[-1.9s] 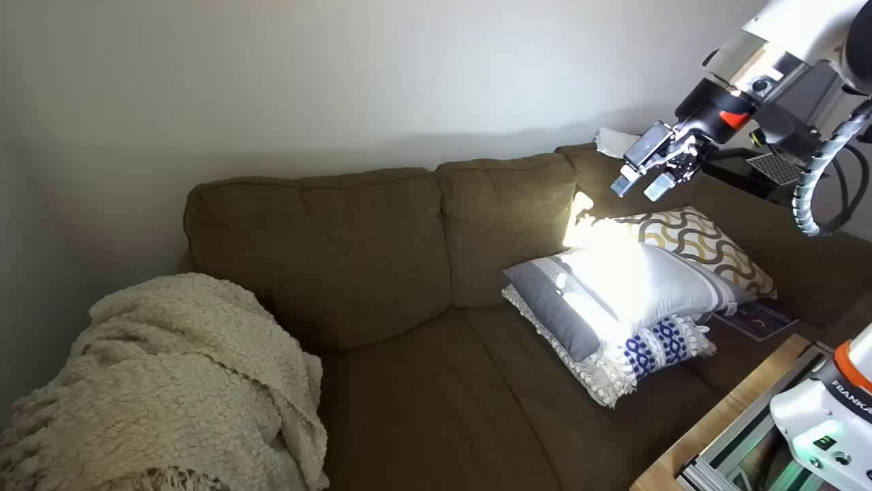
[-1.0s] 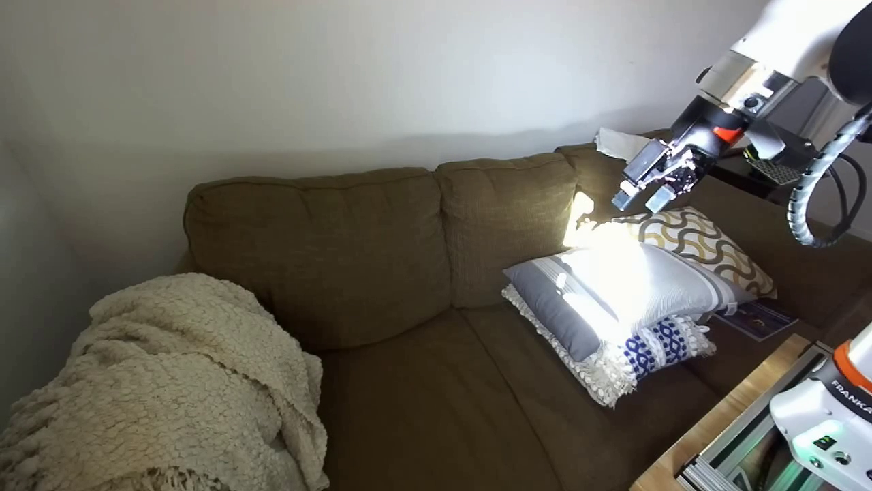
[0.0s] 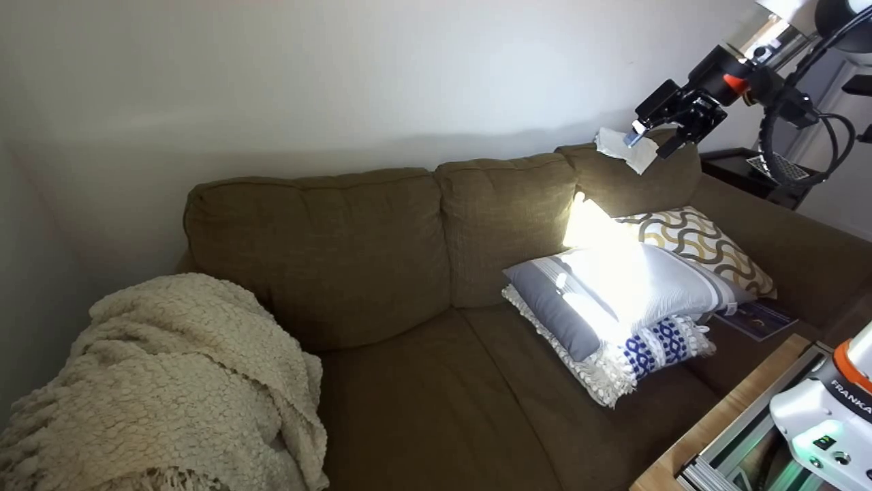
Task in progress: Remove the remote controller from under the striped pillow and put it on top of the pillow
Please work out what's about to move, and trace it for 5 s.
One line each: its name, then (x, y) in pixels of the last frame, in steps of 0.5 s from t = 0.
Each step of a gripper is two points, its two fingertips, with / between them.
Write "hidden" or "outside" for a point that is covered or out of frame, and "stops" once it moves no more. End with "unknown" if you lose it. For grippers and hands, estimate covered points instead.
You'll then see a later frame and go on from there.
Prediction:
gripper: (658, 155)/(628, 145) (658, 155)/(628, 145) (690, 133)/(659, 115) (728, 110)/(701, 88) (720, 110)/(693, 89) (720, 111)/(694, 89) (733, 102)/(717, 76) (720, 102)/(706, 77) (709, 108)/(692, 86) (668, 133)/(644, 118) (642, 154)/(616, 149)

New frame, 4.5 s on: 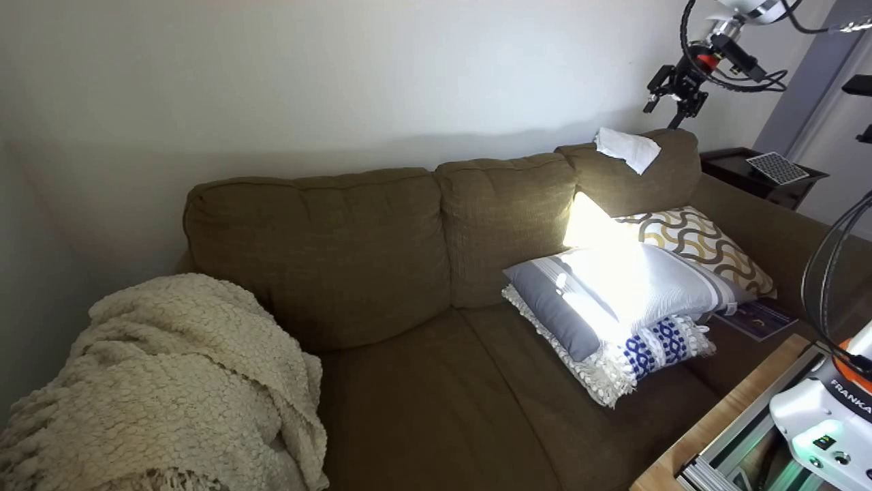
gripper: (670, 131)/(647, 116) (642, 153)/(617, 148) (635, 166)/(611, 164) (633, 166)/(609, 164) (622, 187)/(600, 187) (616, 211)/(596, 212) (615, 214)/(595, 216) (609, 228)/(590, 230) (604, 242)/(584, 245) (602, 256)/(581, 260) (604, 257)/(582, 261)

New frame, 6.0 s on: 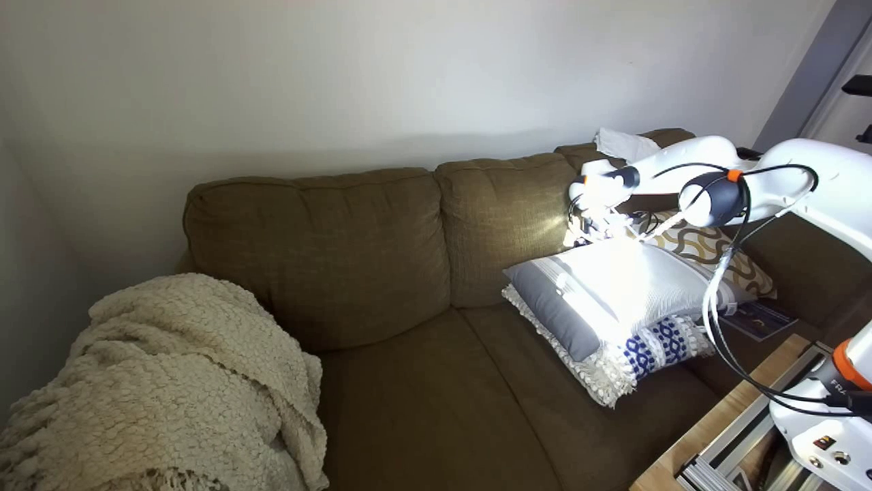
gripper: (604, 263)/(590, 267) (605, 259)/(586, 264) (608, 260)/(587, 266) (603, 259)/(585, 264) (604, 258)/(584, 265) (601, 260)/(584, 267) (600, 265)/(590, 268) (601, 261)/(590, 265) (604, 249)/(592, 253) stops

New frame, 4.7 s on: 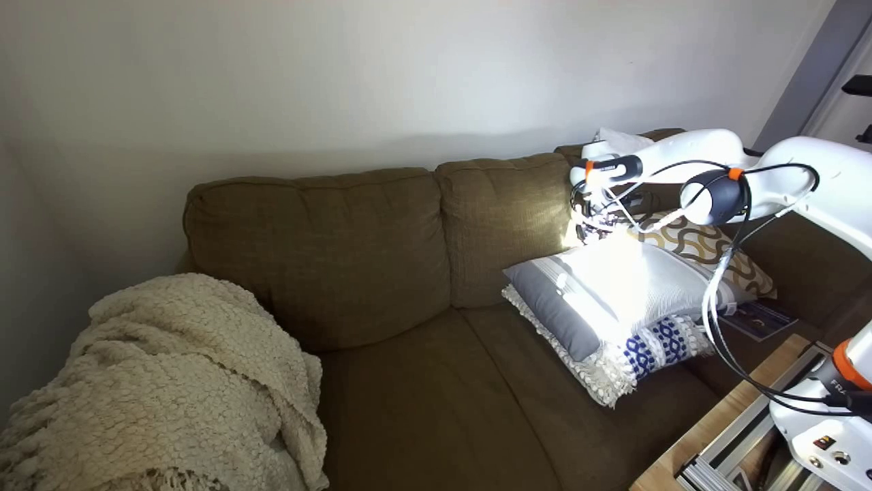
gripper: (606, 245)/(592, 249) (606, 249)/(585, 255) (605, 254)/(584, 261) (605, 256)/(585, 263) (602, 260)/(587, 265) (599, 260)/(588, 264) (599, 249)/(587, 253) (598, 238)/(586, 242) (594, 229)/(582, 233) (589, 221)/(577, 224) (596, 221)/(575, 228)

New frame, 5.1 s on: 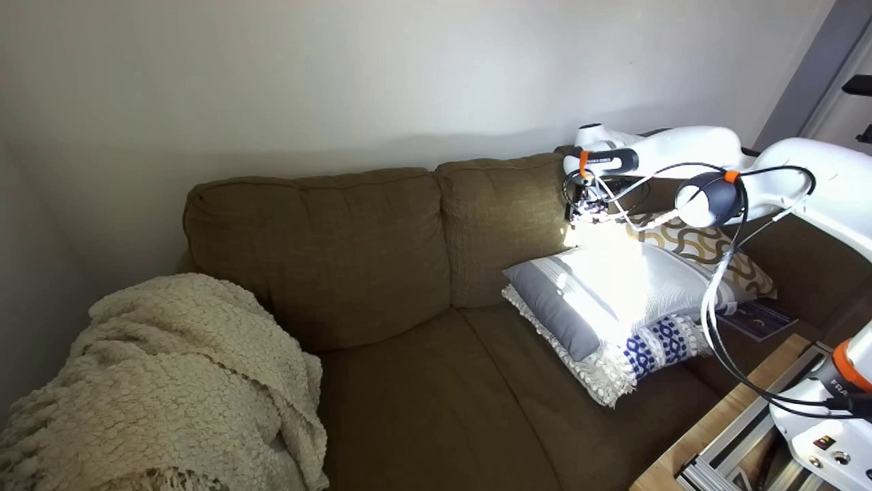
gripper: (597, 223)/(576, 230) (600, 234)/(578, 239) (599, 241)/(577, 247) (599, 245)/(577, 250) (596, 241)/(574, 246) (596, 246)/(575, 251) (592, 251)/(580, 254) (593, 247)/(581, 250) (594, 241)/(582, 245) (598, 234)/(586, 239) (607, 219)/(594, 226)

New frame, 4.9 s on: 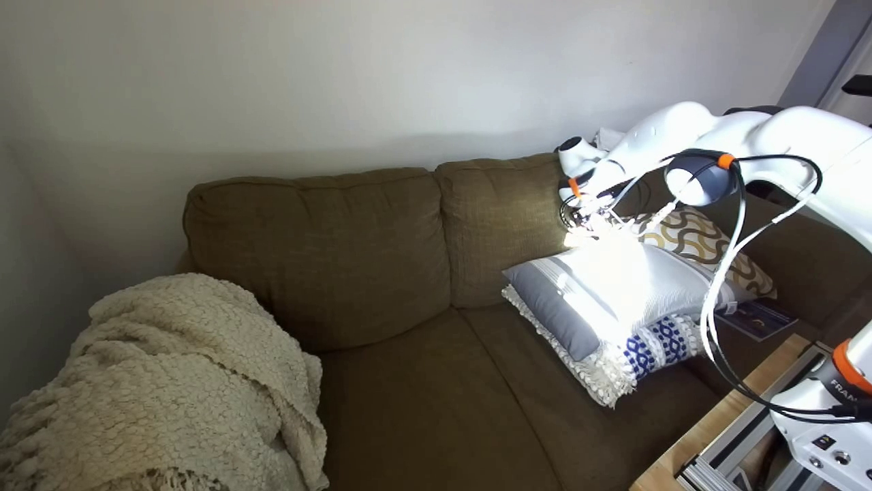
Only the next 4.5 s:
black remote controller: hidden hidden hidden hidden (570, 206) (572, 226) (575, 245) stops
gripper: (604, 222)/(592, 228) (601, 215)/(588, 220) (597, 215)/(584, 220) (604, 211)/(589, 215) (584, 215)/(571, 219) (580, 238)/(567, 241) (595, 252)/(582, 256) (602, 245)/(581, 254) (609, 213)/(583, 221) (612, 183)/(582, 190)

